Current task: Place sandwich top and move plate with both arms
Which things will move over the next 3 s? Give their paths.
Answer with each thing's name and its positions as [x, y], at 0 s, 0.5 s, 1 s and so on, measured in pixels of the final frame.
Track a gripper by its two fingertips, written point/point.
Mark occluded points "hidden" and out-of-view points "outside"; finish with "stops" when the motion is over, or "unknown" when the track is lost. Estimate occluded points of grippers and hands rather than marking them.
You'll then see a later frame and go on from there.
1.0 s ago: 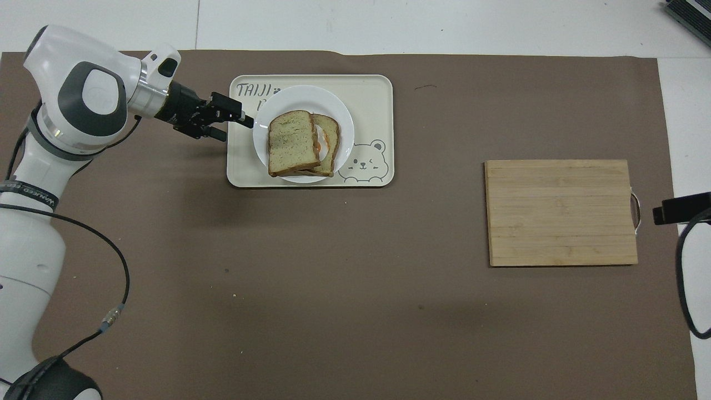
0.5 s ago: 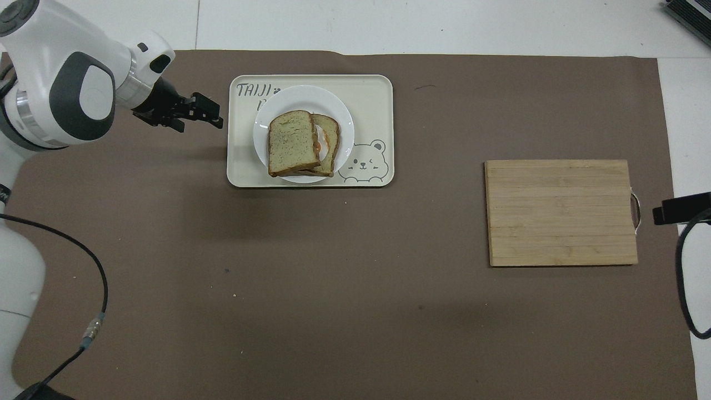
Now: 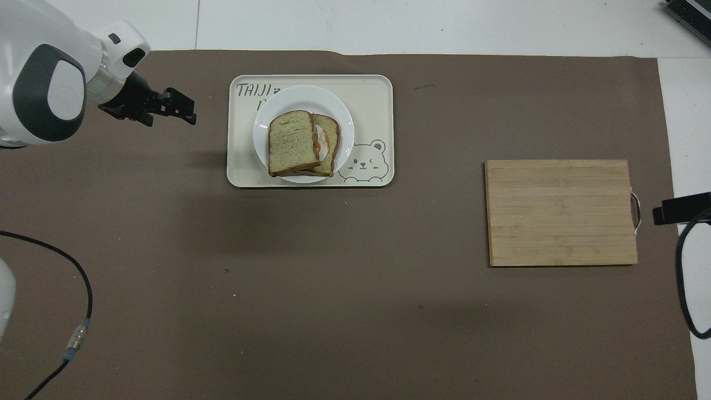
robot's left gripper: [172, 119]/[129, 120] [130, 124]/[79, 124] [95, 145]/[36, 144] [69, 193]/[4, 192] [69, 208]/[4, 207] stops

